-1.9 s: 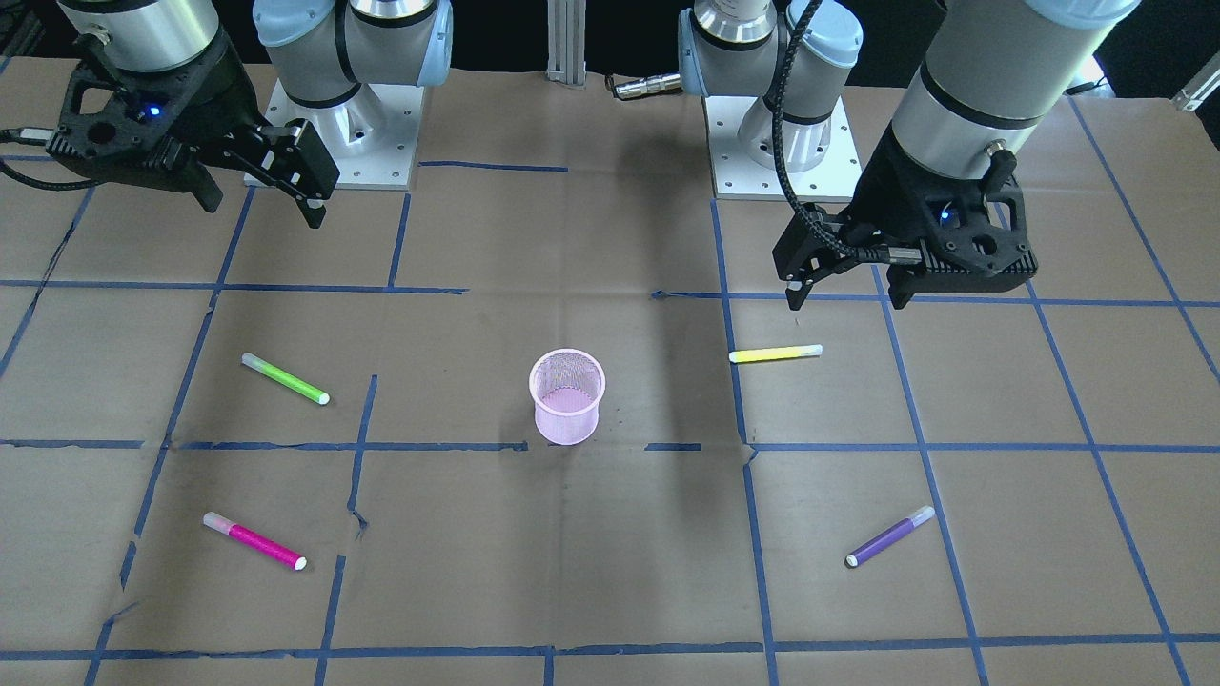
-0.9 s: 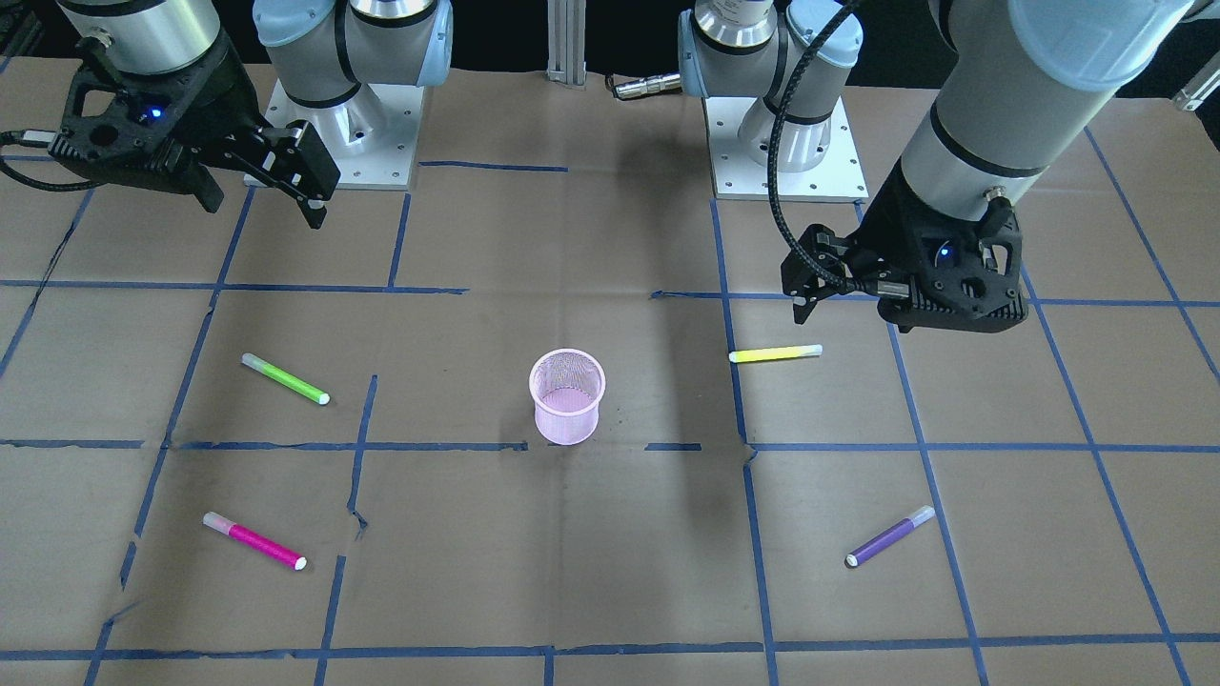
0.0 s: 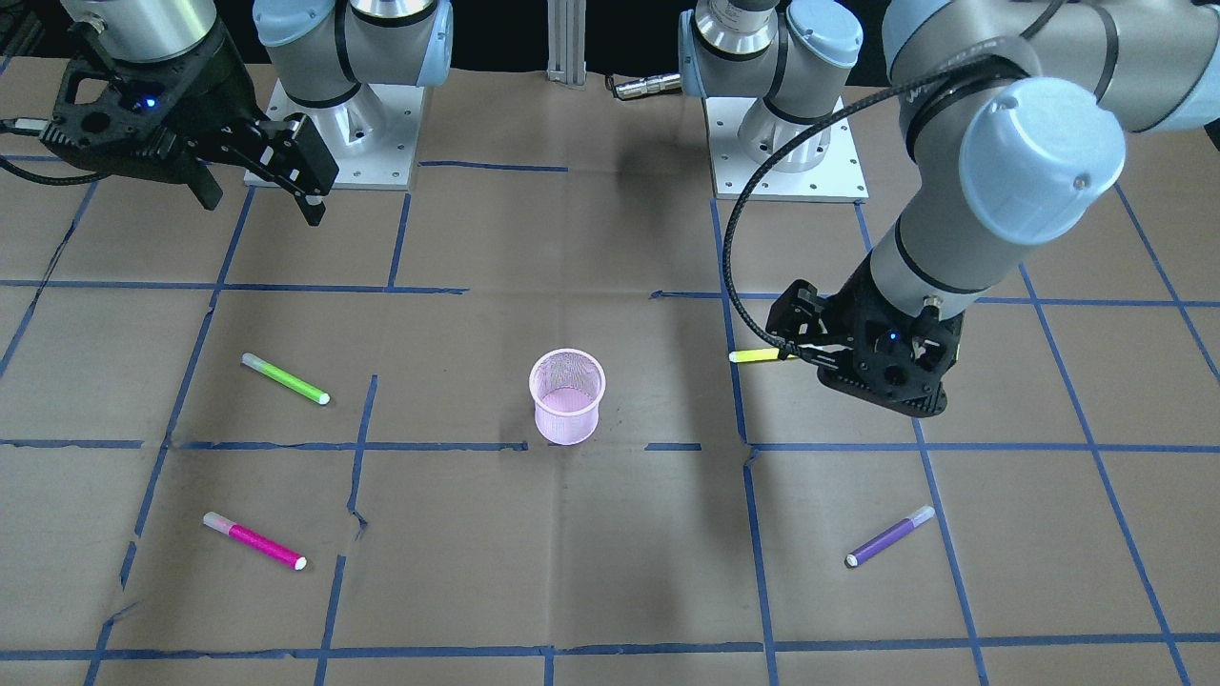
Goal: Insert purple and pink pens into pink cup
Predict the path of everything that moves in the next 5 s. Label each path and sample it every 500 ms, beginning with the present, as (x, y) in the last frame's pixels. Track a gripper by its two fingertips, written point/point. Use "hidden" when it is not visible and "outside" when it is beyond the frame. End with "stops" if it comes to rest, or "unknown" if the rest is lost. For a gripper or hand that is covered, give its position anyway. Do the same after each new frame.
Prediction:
purple pen: (890, 537) (890, 537) hidden hidden hidden hidden hidden hidden (665, 356) (621, 359) (582, 363)
robot's left gripper: (871, 405)/(789, 367) (892, 496)/(824, 437) (911, 572)/(852, 512) (914, 581)/(860, 523) (895, 582)/(848, 526) (876, 565)/(862, 547) (858, 556)/(848, 544) (778, 500)/(768, 487) (673, 389)/(663, 376) (595, 364)/(584, 352) (565, 373)/(553, 362)
robot's right gripper: (318, 219)/(224, 205) (317, 220)/(221, 207) (306, 278)/(201, 291) (231, 334)/(131, 391) (182, 357)/(104, 431) (187, 407)/(122, 482) (224, 475)/(166, 547) (262, 507)/(212, 578) (283, 512)/(238, 582) (279, 517)/(241, 578) (257, 536)/(242, 559)

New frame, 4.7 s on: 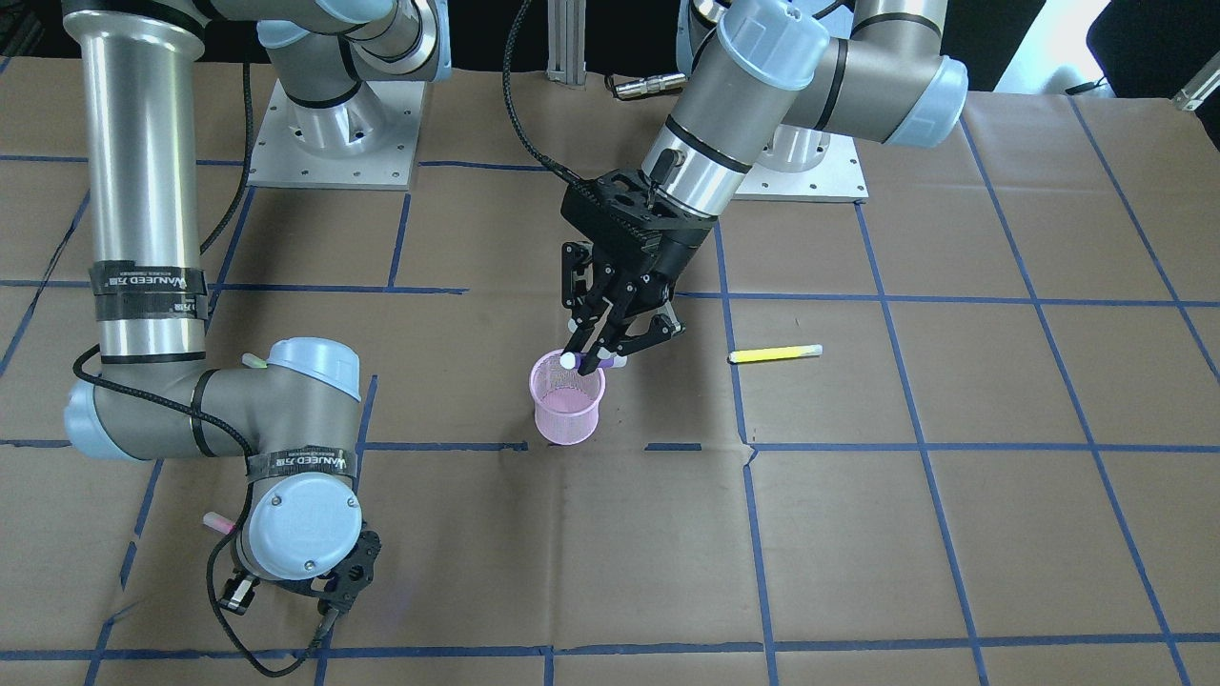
purple pen: (595, 360) (572, 365) (550, 370) (542, 386) (559, 394) stops
pink pen: (255, 541) (253, 542) (250, 543) (246, 545) (246, 545) (235, 546) (214, 510) (233, 426) (289, 368) (345, 309) (488, 300)
robot's left gripper: (581, 371)/(569, 359) (552, 375)/(540, 364) (531, 391)/(520, 380) (521, 418)/(511, 407) (534, 427)/(503, 394) (557, 408)/(501, 352) (625, 337)/(552, 285) (764, 294)/(674, 274) (845, 246)/(755, 243) (865, 252)/(773, 251) (870, 258)/(777, 256)
robot's right gripper: (268, 527)/(242, 569) (254, 540)/(245, 554) (256, 538)/(244, 557) (255, 541)/(246, 555) (254, 542)/(247, 555) (239, 549)/(232, 562) (213, 521)/(204, 537) (237, 409)/(228, 425) (269, 315)/(261, 331) (395, 288)/(389, 303) (539, 293)/(534, 306)

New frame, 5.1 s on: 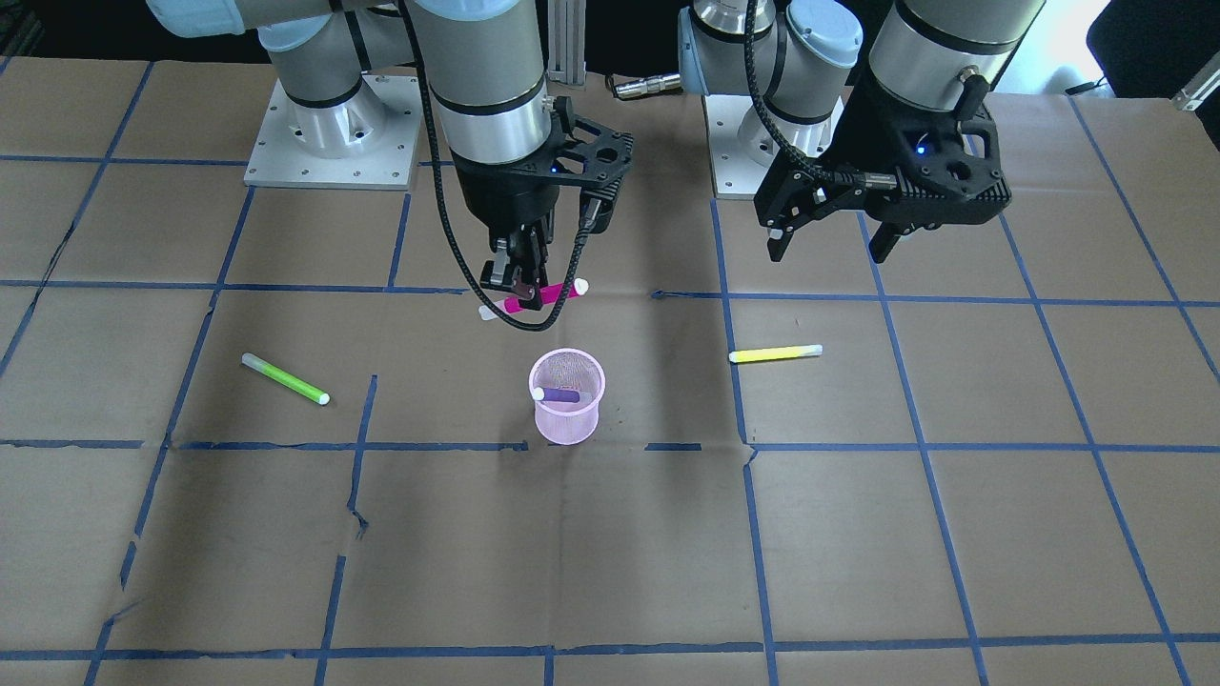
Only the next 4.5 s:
pink pen: (534, 299) (549, 333) (565, 367) (574, 387) stops
robot's right gripper: (567, 303)/(562, 315) (602, 336)/(597, 347) (602, 334)/(597, 345) (609, 321)/(592, 353) (591, 334)/(536, 390) (487, 343)/(405, 384) (364, 299)/(269, 311) (334, 254)/(236, 248) (320, 244)/(221, 236) (307, 250)/(209, 241)

